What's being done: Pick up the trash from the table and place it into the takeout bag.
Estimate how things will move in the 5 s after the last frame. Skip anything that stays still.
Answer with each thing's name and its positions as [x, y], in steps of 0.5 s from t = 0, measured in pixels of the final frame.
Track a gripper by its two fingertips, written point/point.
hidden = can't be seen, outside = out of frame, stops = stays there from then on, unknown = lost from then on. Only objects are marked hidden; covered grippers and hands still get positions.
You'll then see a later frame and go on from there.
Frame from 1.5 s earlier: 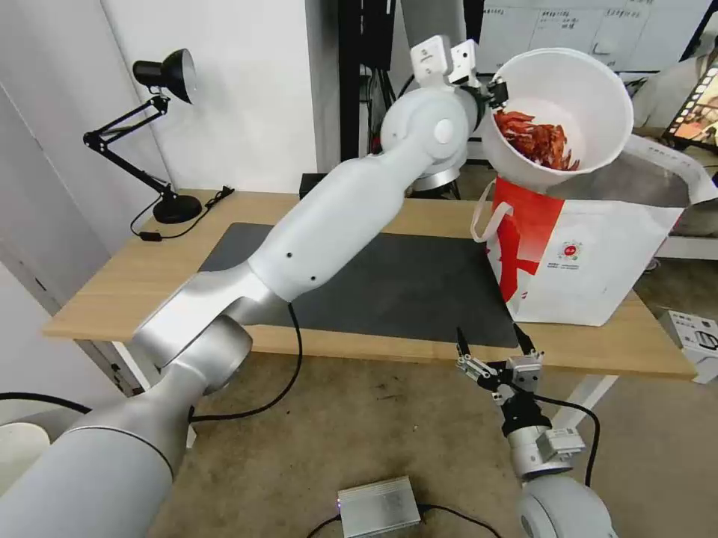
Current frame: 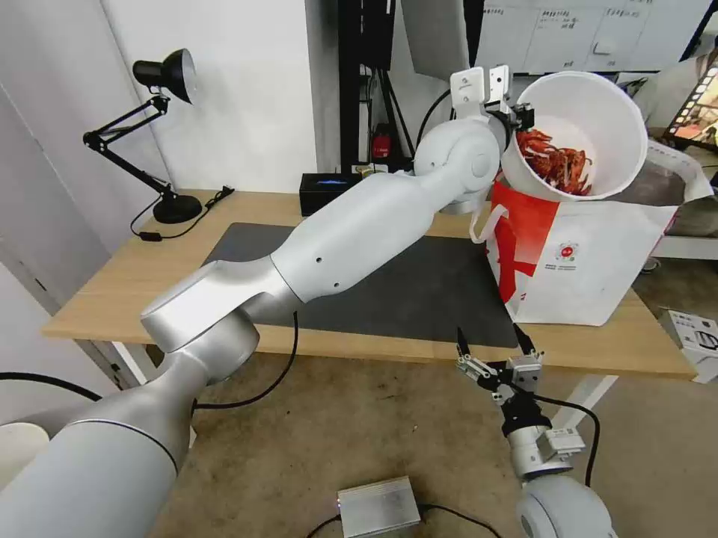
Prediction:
white plastic bowl with crayfish shells: [574, 138] [554, 166] hidden hidden hidden hidden hidden hidden hidden hidden hidden
robot's left gripper: [522, 107]/[523, 107] [516, 114]/[540, 109] [511, 116]/[545, 110] [508, 111]/[548, 105] [471, 126]/[525, 129] [416, 164]/[461, 178] [365, 195]/[406, 211] [304, 234]/[347, 242] [235, 278]/[284, 283] [240, 294]/[290, 300] [236, 302]/[286, 309]

